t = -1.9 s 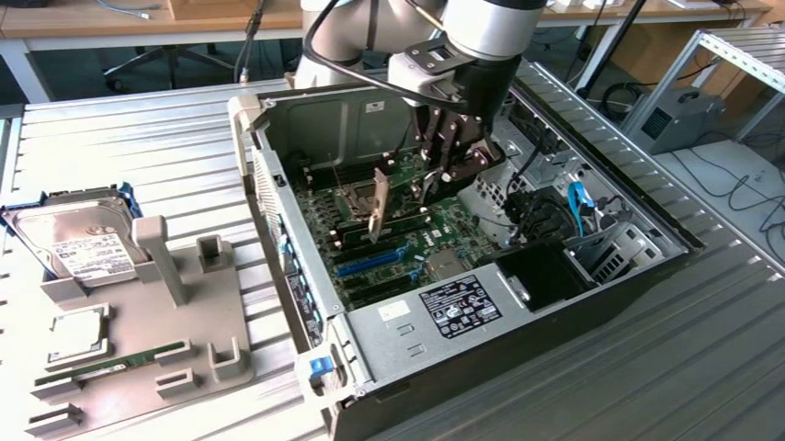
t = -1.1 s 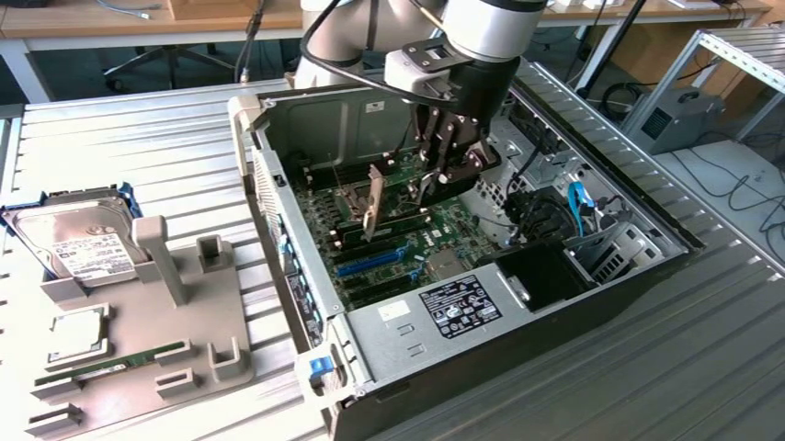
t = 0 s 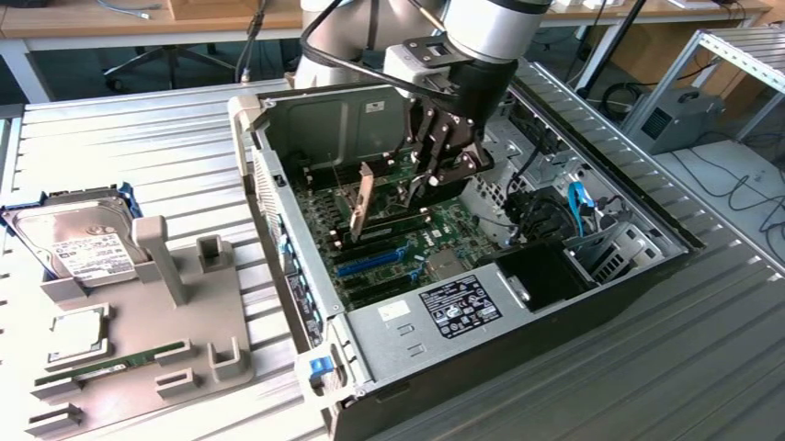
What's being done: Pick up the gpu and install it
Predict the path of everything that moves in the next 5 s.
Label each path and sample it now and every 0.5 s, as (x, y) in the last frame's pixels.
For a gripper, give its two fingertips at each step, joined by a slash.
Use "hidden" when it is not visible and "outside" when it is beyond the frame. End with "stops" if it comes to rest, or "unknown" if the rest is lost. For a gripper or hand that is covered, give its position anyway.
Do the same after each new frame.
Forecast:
graphics card: (415, 192) (413, 193) (412, 195) (412, 198) (414, 202) (415, 205) (416, 207) (414, 208) stops
gripper: (419, 182)/(426, 191) (419, 182)/(426, 191) (418, 183)/(425, 193) (419, 187)/(426, 197) (420, 190)/(427, 200) (421, 192)/(428, 202) (421, 194)/(428, 204) (421, 196)/(428, 205) stops

